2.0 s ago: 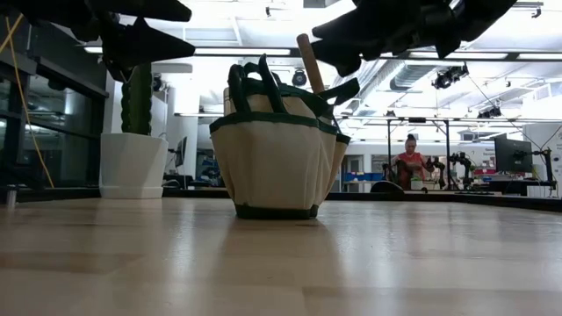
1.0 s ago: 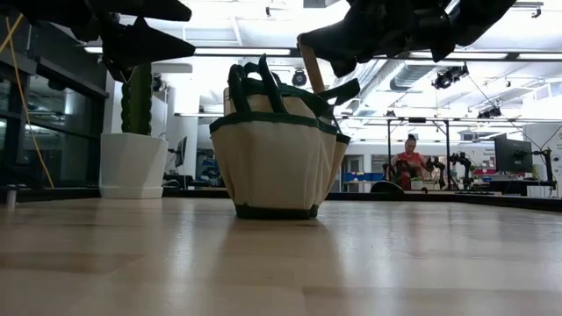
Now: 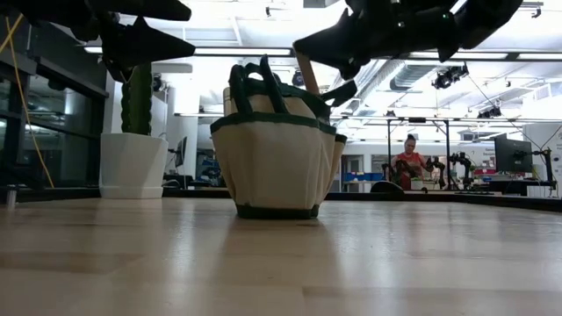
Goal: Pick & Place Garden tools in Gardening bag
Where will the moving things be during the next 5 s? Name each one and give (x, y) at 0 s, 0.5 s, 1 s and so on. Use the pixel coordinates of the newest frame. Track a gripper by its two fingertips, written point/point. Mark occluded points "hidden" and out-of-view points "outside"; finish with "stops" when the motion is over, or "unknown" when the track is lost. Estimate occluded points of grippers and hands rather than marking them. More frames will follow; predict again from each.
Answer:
beige and green canvas gardening bag: (277, 147) (271, 147) (267, 147) (260, 147) (253, 147) (256, 146) (256, 146) (254, 149) (254, 151) (253, 151) (242, 150)
wooden-handled hand rake: (314, 97) (309, 95) (305, 94) (298, 99) (292, 104) (293, 107) (295, 107) (295, 109) (295, 110) (294, 108) (289, 106)
robot's left gripper: (194, 49)/(189, 16) (193, 48)/(188, 14) (194, 45)/(189, 11) (203, 30)/outside (251, 14)/outside (280, 29)/(292, 11) (292, 78)/(301, 72) (274, 83)/(279, 82) (268, 119)/(272, 125) (268, 122)/(270, 123) (236, 137)/(235, 138)
robot's right gripper: (297, 48)/(297, 50) (291, 73)/(292, 75) (289, 47)/(290, 50) (275, 60)/(277, 63) (274, 57)/(276, 61) (273, 66)/(275, 69) (273, 66)/(275, 69) (273, 70)/(275, 73) (273, 70)/(275, 73) (273, 70)/(275, 73) (272, 66)/(274, 69)

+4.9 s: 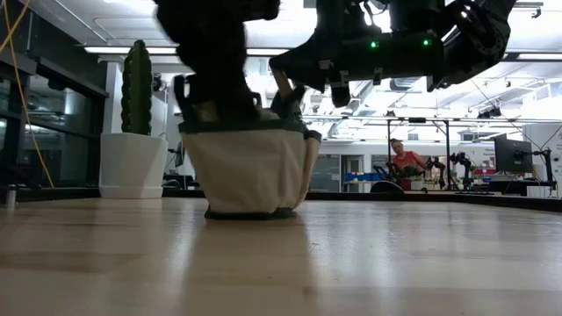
beige and green canvas gardening bag: (249, 151) (215, 148) (207, 147) (210, 147) (215, 147) (230, 140) (246, 136) (255, 133) (270, 133) (253, 137) (245, 138)
wooden-handled hand rake: (292, 107) (277, 104) (274, 93) (277, 92) (280, 96) (286, 95) (293, 95) (302, 97) (309, 104) (304, 123) (294, 134)
robot's left gripper: (248, 132)/(248, 132) (210, 133)/(210, 134) (192, 119)/(192, 119) (196, 117)/(196, 117) (203, 113)/(203, 113) (234, 91)/(234, 91) (242, 86)/(242, 86) (249, 82)/(249, 82) (274, 68)/(274, 67) (257, 80)/(257, 80) (251, 84)/(251, 83)
robot's right gripper: (272, 68)/(274, 72) (272, 59)/(274, 63) (277, 33)/(278, 37) (277, 34)/(278, 38) (280, 41)/(281, 44) (280, 37)/(281, 41) (279, 40)/(281, 45) (293, 51)/(296, 55) (287, 55)/(289, 58) (300, 84)/(301, 84) (298, 89)/(298, 89)

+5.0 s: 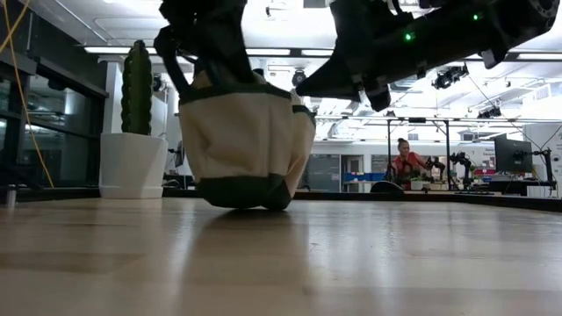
beige and green canvas gardening bag: (245, 138) (219, 144) (211, 146) stops
wooden-handled hand rake: (294, 134) (280, 137) (272, 136) (274, 133) stops
robot's left gripper: (251, 84)/(251, 83) (214, 100)/(214, 100) (207, 101)/(216, 97) (224, 58)/(241, 43) (197, 38)/(215, 26) (158, 60)/(179, 43) (143, 91)/(166, 79) (142, 91)/(165, 79) (146, 86)/(169, 75) (130, 55)/(149, 44) (125, 49)/(145, 42)
robot's right gripper: (298, 89)/(298, 89) (304, 91)/(307, 98) (307, 96)/(309, 108) (312, 117)/(311, 124) (313, 134)/(307, 140) (303, 129)/(299, 134) (300, 127)/(294, 134) (283, 96)/(280, 105) (291, 84)/(281, 98) (286, 39)/(285, 44) (280, 64)/(280, 64)

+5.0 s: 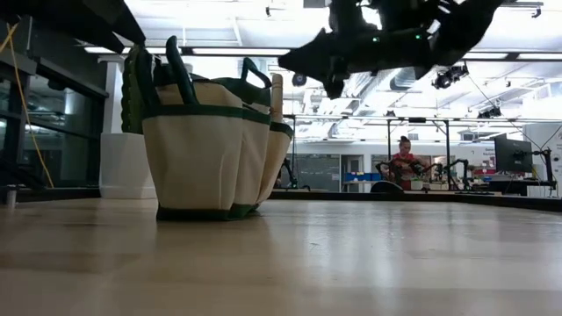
beige and green canvas gardening bag: (214, 147) (216, 147) (211, 146) (202, 145) stops
robot's left gripper: (125, 49)/(145, 42) (124, 51)/(143, 44) (116, 44)/(134, 35) (113, 63)/(126, 54) (116, 71)/(122, 58) (112, 72)/(114, 55) (114, 11)/outside (163, 33)/(156, 18) (129, 48)/(115, 31) (134, 68)/(118, 53) (138, 85)/(128, 78)
robot's right gripper: (280, 64)/(280, 64) (269, 83)/(269, 83) (272, 72)/(272, 72) (310, 44)/(310, 44) (391, 87)/(391, 87) (411, 101)/(411, 101) (410, 102)/(410, 102) (409, 98)/(409, 98) (414, 95)/(413, 95) (397, 89)/(396, 90) (381, 108)/(381, 108)

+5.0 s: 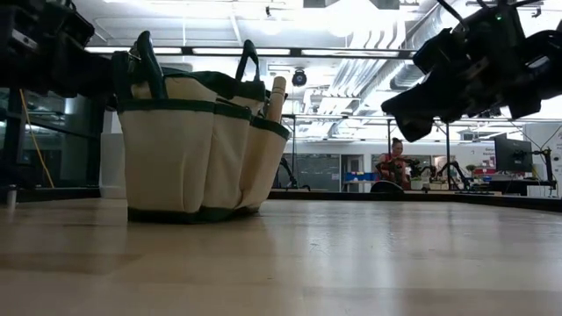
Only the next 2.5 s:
robot's left gripper: (138, 85)/(128, 78) (124, 71)/(120, 69) (133, 84)/(132, 83) stops
robot's right gripper: (381, 108)/(381, 108) (404, 81)/(404, 81) (421, 88)/(421, 89) (433, 87)/(433, 87) (434, 87)/(434, 88) (418, 98)/(417, 98)

